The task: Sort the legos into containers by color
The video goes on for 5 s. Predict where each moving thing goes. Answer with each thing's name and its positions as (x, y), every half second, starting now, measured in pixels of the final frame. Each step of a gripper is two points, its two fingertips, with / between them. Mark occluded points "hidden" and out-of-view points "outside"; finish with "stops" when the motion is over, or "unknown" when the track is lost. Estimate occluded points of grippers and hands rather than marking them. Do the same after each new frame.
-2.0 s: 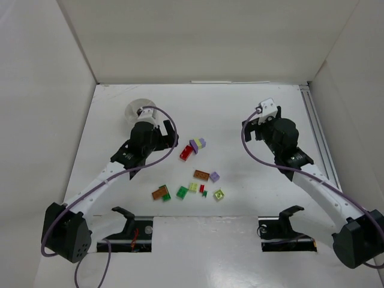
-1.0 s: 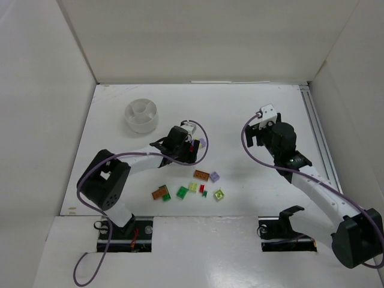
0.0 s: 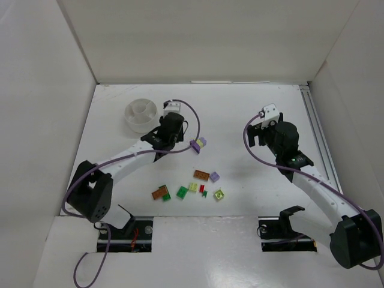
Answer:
robot's left gripper: (172, 131)/(178, 131) (134, 108)/(139, 104) (131, 112)/(136, 108) (131, 114)/(139, 107) (131, 117)/(145, 106) (162, 125)/(180, 121) (156, 151)/(175, 146) (151, 159)/(169, 150) (150, 160)/(168, 151) (150, 160)/(167, 150) (150, 153)/(168, 145)
robot's right gripper: (247, 130)/(267, 123) (248, 133)/(267, 125) (248, 135)/(267, 127) (247, 137)/(265, 129) (247, 137)/(265, 129) (245, 137)/(263, 127) (219, 149)/(232, 133) (195, 178)/(199, 164) (200, 195)/(202, 183) (200, 189)/(202, 184) (189, 171)/(189, 168)

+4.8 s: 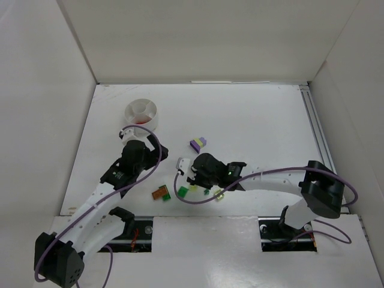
small red brick: hidden (190, 158) (188, 156) (187, 155) (189, 164) hidden hidden (174, 150) (174, 150) (176, 153) (177, 156)
robot's left gripper: (149, 159)/(166, 149) (166, 153)/(182, 151) (182, 156)/(190, 159) (184, 156)/(190, 158) (187, 156)/(189, 156) (187, 154)/(188, 155) (167, 150)/(182, 145) (163, 145)/(179, 143) (172, 144)/(178, 144) (174, 146)/(178, 146) (178, 150)/(178, 150)
robot's right gripper: (197, 181)/(198, 177) (190, 161)/(190, 157) (186, 161)/(186, 157) (186, 159)/(187, 154) (186, 158)/(188, 151) (185, 157)/(188, 147) (200, 151)/(211, 133) (217, 148)/(230, 132) stops

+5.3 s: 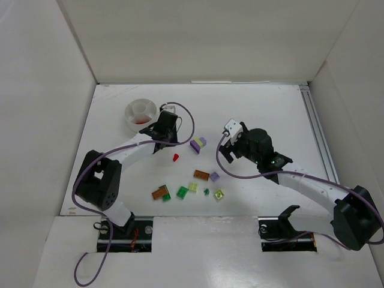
small red brick: (176, 157) (176, 157) (176, 157) (174, 157) hidden hidden hidden hidden hidden hidden (140, 122)
robot's left gripper: (173, 141)/(174, 141) (166, 148)/(179, 148) (174, 155)/(182, 156) (173, 153)/(176, 153) (144, 109)/(147, 108) (139, 113)/(144, 112) (134, 114)/(151, 109) (151, 136)/(171, 132) (153, 143)/(173, 139) (158, 143)/(177, 140) (193, 153)/(205, 158)
robot's right gripper: (220, 149)/(232, 134) (220, 149)/(232, 134) (219, 150)/(232, 135) (220, 149)/(233, 134) (225, 146)/(239, 132) (227, 147)/(241, 133) (227, 147)/(239, 133) (208, 171)/(215, 154) (210, 182)/(217, 167) (215, 176)/(218, 170) (208, 162)/(211, 155)

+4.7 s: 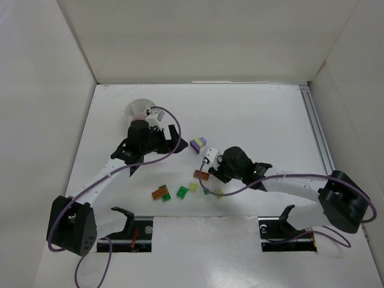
robot's left gripper: (171, 143)/(188, 144) (203, 153)/(213, 159) (212, 154)/(214, 156) (188, 124)/(191, 124) (130, 106)/(133, 104) (124, 108)/(128, 106) (123, 109)/(132, 104) (121, 109)/(139, 100) (143, 129)/(161, 122) (148, 135)/(165, 128) (149, 135)/(166, 129)
robot's right gripper: (213, 174)/(216, 168) (208, 161)/(210, 154) (208, 158)/(211, 150) (211, 155)/(223, 137) (228, 145)/(243, 130) (233, 147)/(248, 133) (234, 147)/(249, 133) (220, 156)/(231, 139) (205, 156)/(214, 138) (206, 147)/(204, 129) (204, 153)/(199, 137)

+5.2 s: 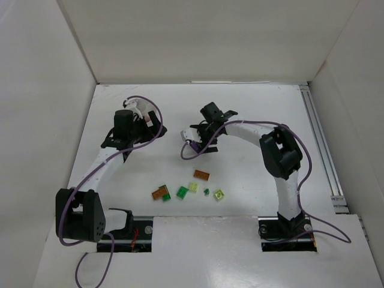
curved lime brick: hidden hidden hidden (199, 133) (194, 135) (190, 137) (190, 137) (188, 135) (180, 123) (153, 111) (106, 106)
dark purple brick: (194, 146) (194, 147) (193, 147) (193, 138) (189, 136) (185, 138) (184, 138) (183, 135) (174, 123) (148, 114) (102, 109)
robot's left gripper: (148, 134)/(166, 129) (151, 133)/(168, 129) (151, 133)/(168, 129) (160, 135)/(175, 133) (179, 138)/(188, 140) (184, 137)/(189, 138) (185, 137)/(188, 137) (185, 136)/(187, 136) (174, 127)/(177, 127) (151, 120)/(154, 118) (104, 117)/(107, 112)
robot's right gripper: (205, 153)/(200, 137) (205, 151)/(201, 140) (201, 150)/(200, 144) (202, 148)/(201, 141) (194, 138)/(194, 130) (192, 140)/(193, 133) (192, 140)/(193, 131) (193, 139)/(194, 131) (195, 139)/(196, 132) (188, 133)/(189, 126) (141, 109)/(143, 102)

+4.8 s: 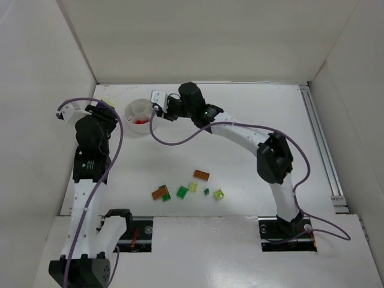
curved lime brick: (108, 103) (103, 112) hidden hidden (119, 107) (167, 119) (191, 141) (194, 141) (197, 134) (221, 123) (227, 121)
dark purple brick: (103, 106) (100, 114) (101, 115) (102, 114) (114, 110) (161, 120) (186, 141) (188, 140) (185, 134) (155, 103) (132, 108)
robot's left gripper: (108, 113)/(112, 108) (103, 121)/(107, 116) (105, 122)/(109, 116) (106, 121)/(110, 116) (117, 116)/(121, 112) (160, 122)/(164, 124) (185, 141)/(185, 147) (187, 140)/(187, 147) (185, 135)/(186, 141) (145, 99)/(150, 99) (123, 109)/(127, 106)
robot's right gripper: (156, 113)/(157, 106) (127, 111)/(129, 104) (125, 115)/(128, 107) (122, 114)/(128, 102) (131, 114)/(138, 94) (197, 113)/(207, 91) (202, 146)/(199, 122) (193, 150)/(188, 133) (192, 142)/(190, 134) (218, 127)/(219, 121) (223, 126)/(225, 120)

